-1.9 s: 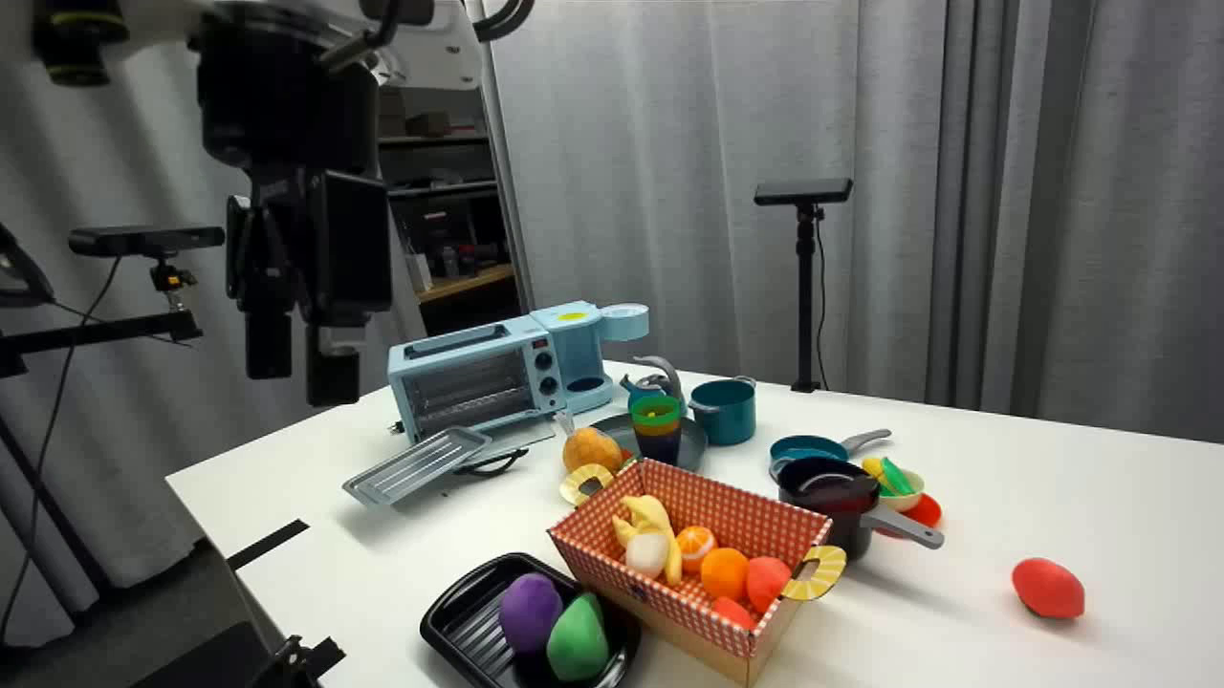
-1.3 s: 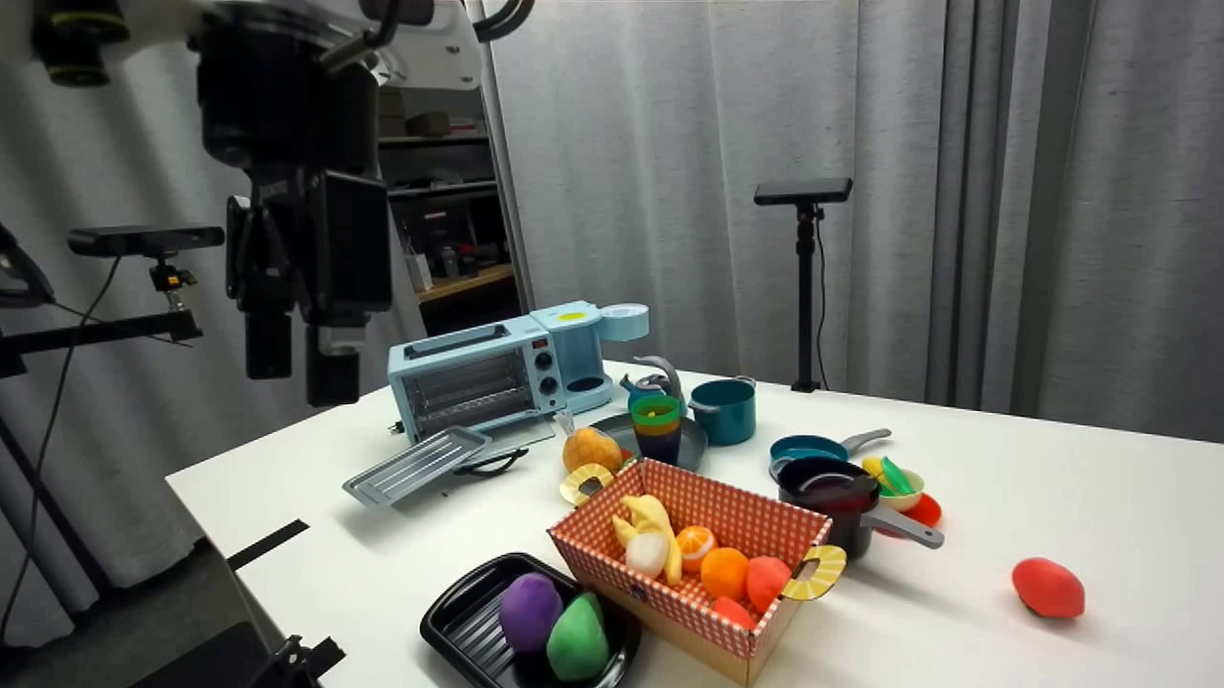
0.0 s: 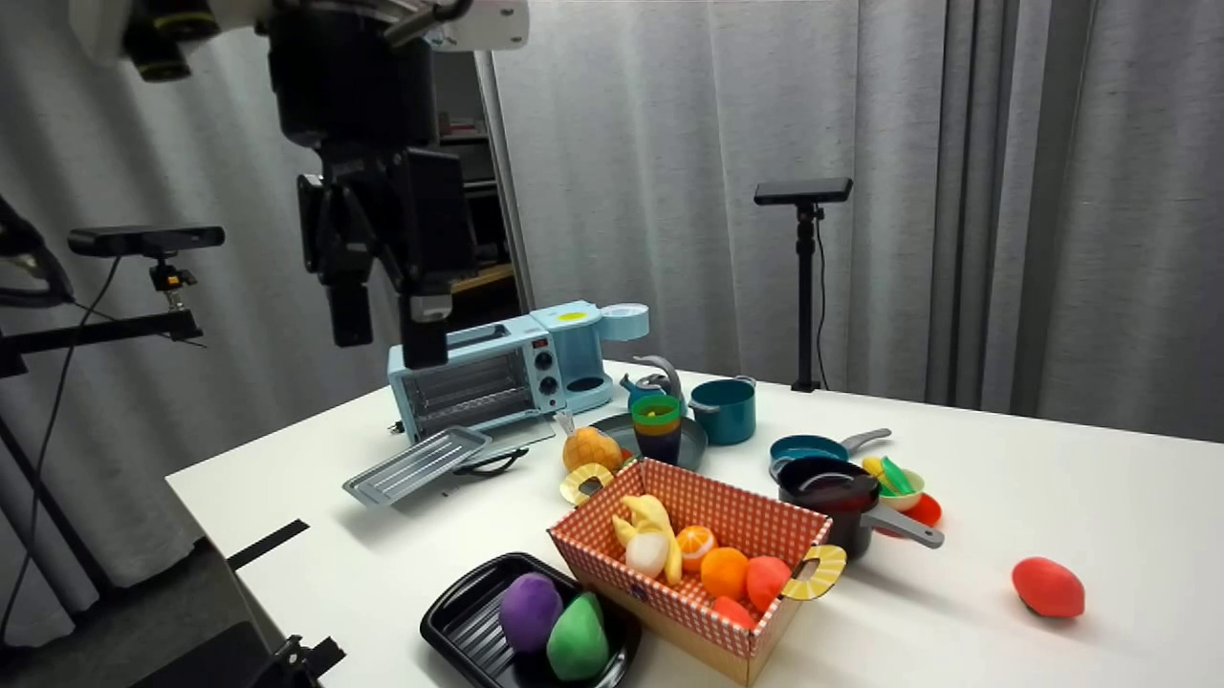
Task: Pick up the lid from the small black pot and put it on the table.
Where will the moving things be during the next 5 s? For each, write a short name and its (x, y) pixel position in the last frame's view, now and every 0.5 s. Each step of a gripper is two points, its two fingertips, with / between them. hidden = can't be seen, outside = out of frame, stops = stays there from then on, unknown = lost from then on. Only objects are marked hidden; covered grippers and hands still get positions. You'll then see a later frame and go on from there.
gripper: (423, 366)/(358, 347) (527, 358)/(453, 342) (609, 369)/(536, 359) (614, 375)/(543, 365) (657, 384)/(584, 375) (725, 406)/(655, 394) (763, 398)/(706, 385) (816, 422)/(765, 405) (842, 443)/(791, 424) (839, 449)/(788, 430) (846, 473)/(795, 451)

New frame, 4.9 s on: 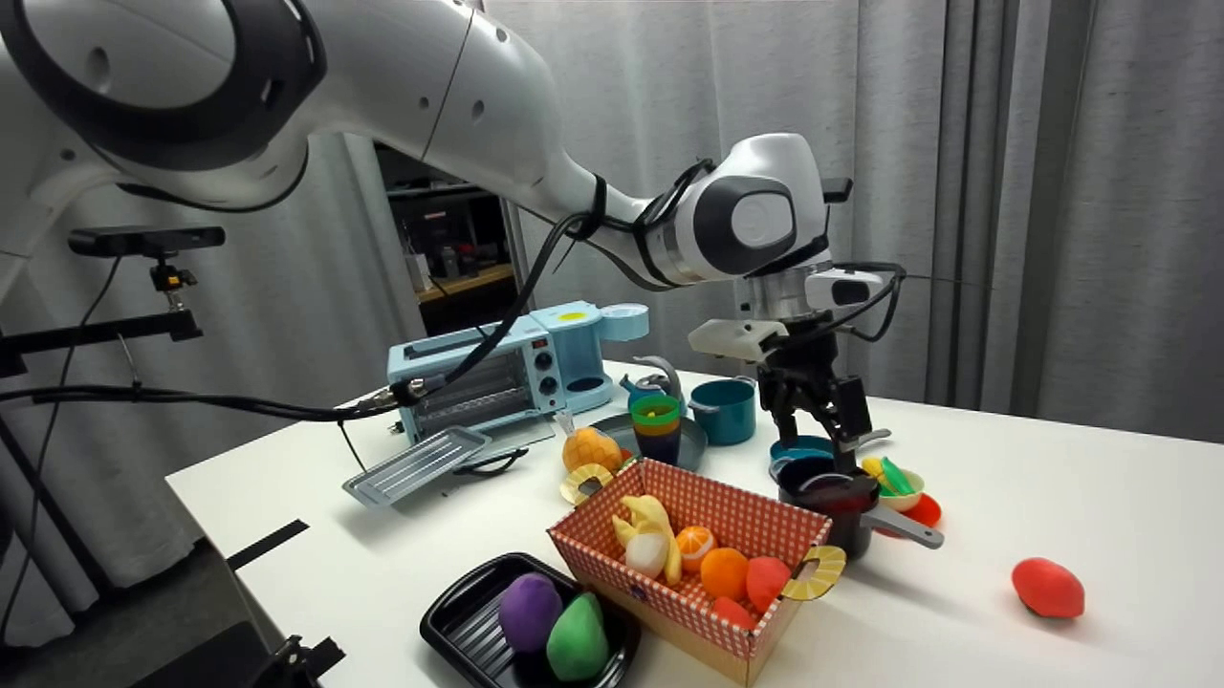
gripper: (844, 471)/(793, 449) (855, 487)/(802, 467) (862, 475)/(808, 462) (868, 486)/(817, 478) (860, 480)/(836, 476) (849, 475)/(849, 475) (851, 467)/(850, 467) (860, 470)/(836, 464) (848, 480)/(815, 462) (840, 486)/(822, 475) (842, 479)/(837, 476)

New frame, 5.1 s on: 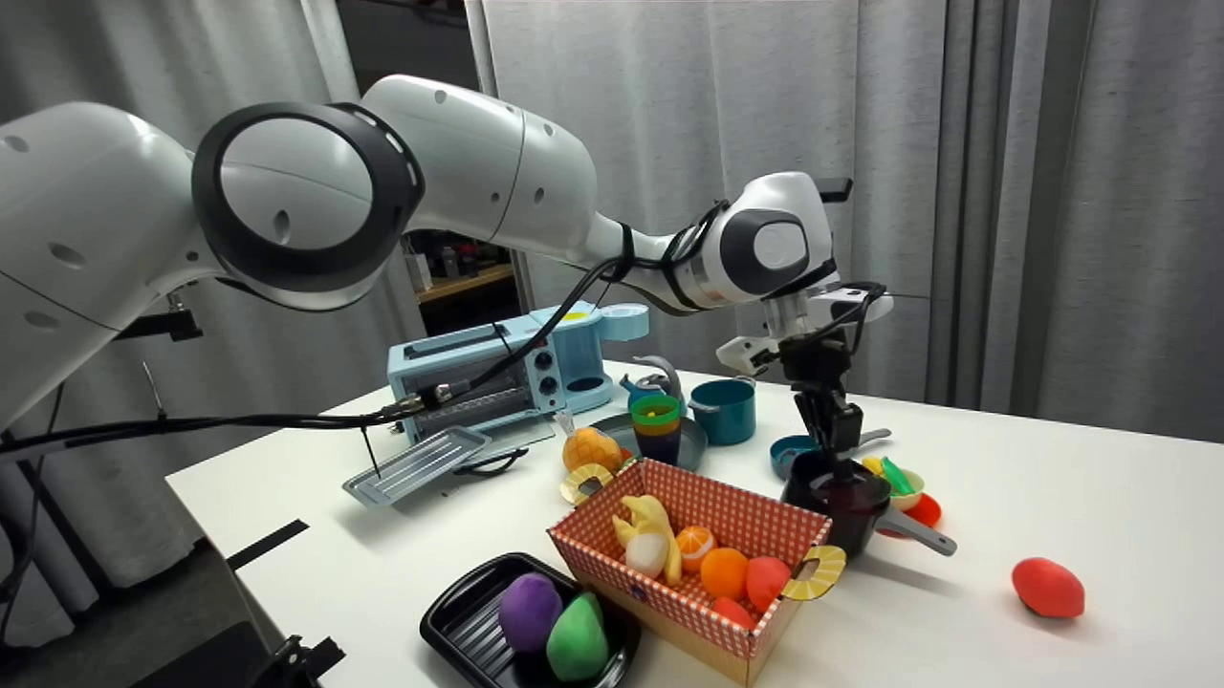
round glass pot lid: (847, 487) (840, 471) (815, 424) (791, 418) (751, 428) (706, 451) (700, 459) (726, 455) (738, 453) (736, 462) (732, 477)
gripper: (844, 478)/(839, 475) (847, 459)/(841, 456) (820, 415)/(815, 412) (803, 402)/(795, 399) (758, 418)/(749, 416) (709, 441)/(700, 440) (699, 445)/(690, 444) (739, 450)/(730, 448) (750, 440)/(741, 438) (737, 433)/(729, 431) (736, 432)/(728, 430)

